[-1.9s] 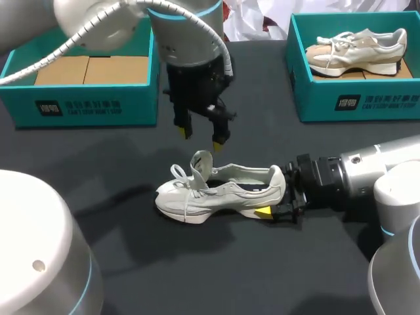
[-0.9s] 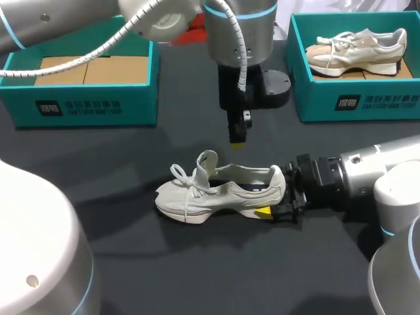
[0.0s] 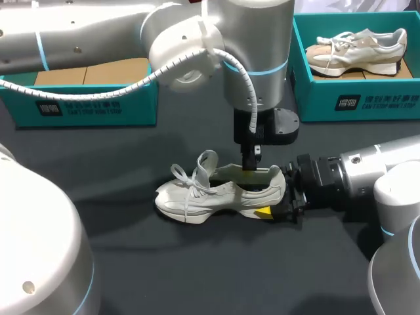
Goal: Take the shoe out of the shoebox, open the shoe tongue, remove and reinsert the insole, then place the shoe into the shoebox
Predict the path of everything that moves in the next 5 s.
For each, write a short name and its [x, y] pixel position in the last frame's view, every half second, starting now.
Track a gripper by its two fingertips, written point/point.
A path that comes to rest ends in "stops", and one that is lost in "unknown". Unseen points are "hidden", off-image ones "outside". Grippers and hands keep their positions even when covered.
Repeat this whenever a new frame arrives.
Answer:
blue and black insole: [220, 196] [220, 196] [220, 196] [220, 196] [220, 196] hidden hidden hidden [220, 190] [221, 186] [224, 182]
robot's left gripper: [249, 174]/[249, 174] [255, 179]/[255, 179] [252, 188]/[252, 188] [244, 195]/[244, 195] [240, 196]/[239, 201] [238, 195]/[237, 206] [236, 196]/[236, 200] [234, 193]/[234, 194] [229, 185]/[229, 186] [225, 176]/[225, 176] [230, 172]/[229, 172]

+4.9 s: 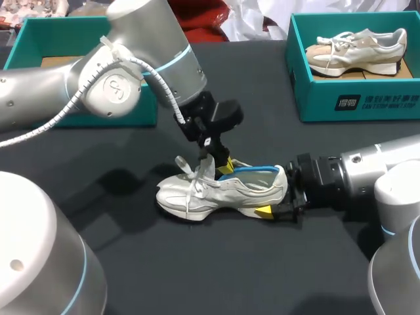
blue and black insole: [223, 184] [226, 177] [226, 180] [226, 183] [226, 183] [231, 179] [235, 175] [238, 175] [238, 175] [240, 173] [247, 166]
robot's left gripper: [229, 173]/[229, 173] [233, 168]/[233, 169] [245, 164]/[246, 179] [244, 168]/[246, 186] [250, 170]/[254, 187] [255, 171]/[256, 172] [262, 162]/[262, 164] [263, 163]/[267, 178] [262, 163]/[266, 178] [265, 168]/[266, 171] [271, 162]/[272, 164]

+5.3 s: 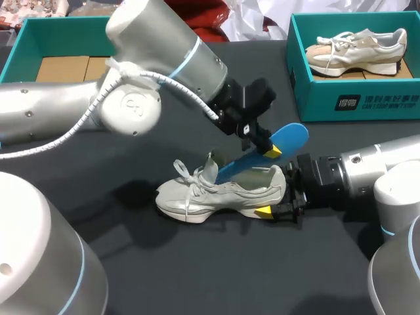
blue and black insole: [253, 158] [263, 144] [272, 132] [277, 109] [269, 100] [257, 99] [233, 110] [218, 129] [211, 136] [207, 136] [207, 135]
robot's left gripper: [277, 154]/[278, 155] [292, 135]/[292, 136] [290, 135]/[290, 136] [305, 95]/[305, 97] [288, 88]/[288, 90] [276, 78]/[276, 79] [249, 84]/[249, 86] [234, 106]/[234, 108] [225, 112]/[225, 113] [220, 112]/[220, 113] [220, 111]/[220, 113]

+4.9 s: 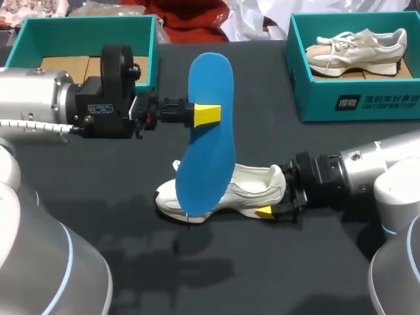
robot's right gripper: [257, 212]/[254, 184] [267, 207]/[264, 180] [276, 196]/[274, 168] [273, 191]/[272, 164] [258, 187]/[261, 159] [255, 187]/[256, 158] [252, 179]/[251, 150] [243, 177]/[243, 150] [239, 183]/[237, 156] [238, 184]/[236, 164] [240, 181]/[239, 179]

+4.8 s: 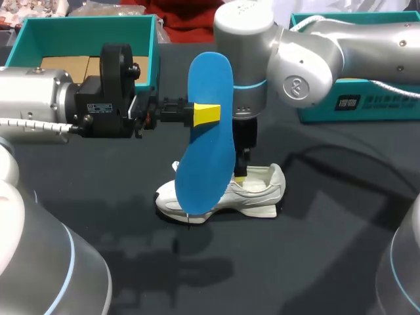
white sneaker: [220, 194] [216, 190] [216, 184] [221, 182] [226, 184] [231, 187] [236, 190] [233, 195] stops
robot's right gripper: [239, 183]/[238, 173] [237, 179]/[237, 178] [238, 180]/[238, 178] [241, 179]/[242, 178] [243, 182]/[244, 182] [244, 191]/[245, 191] [250, 200]/[252, 200] [247, 206]/[248, 206] [237, 205]/[247, 205] [237, 196]/[266, 196] [243, 172]/[269, 181]

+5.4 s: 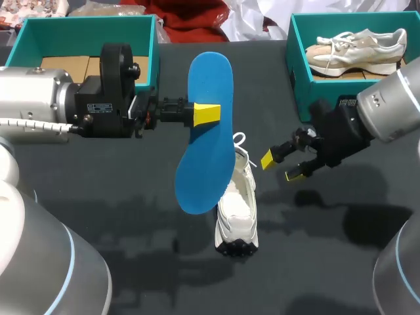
blue and black insole: [207, 135] [205, 123] [209, 114] [212, 105] [211, 98] [209, 96] [214, 99] [219, 106] [229, 106] [239, 106] [243, 104]
robot's left gripper: [220, 111]/[220, 112] [216, 104]/[217, 106] [204, 83]/[205, 86] [216, 91]/[217, 94] [217, 93]/[217, 97] [221, 107]/[221, 110] [228, 116]/[228, 118] [233, 125]/[232, 126] [242, 118]/[242, 120] [255, 124]/[254, 125] [259, 122]/[259, 124]
robot's right gripper: [262, 167]/[285, 177] [271, 133]/[287, 149] [273, 132]/[288, 149] [274, 132]/[288, 149] [286, 108]/[291, 127] [285, 98]/[292, 121] [290, 87]/[292, 112] [281, 84]/[284, 107] [271, 81]/[274, 104] [257, 86]/[262, 107] [248, 91]/[251, 107]

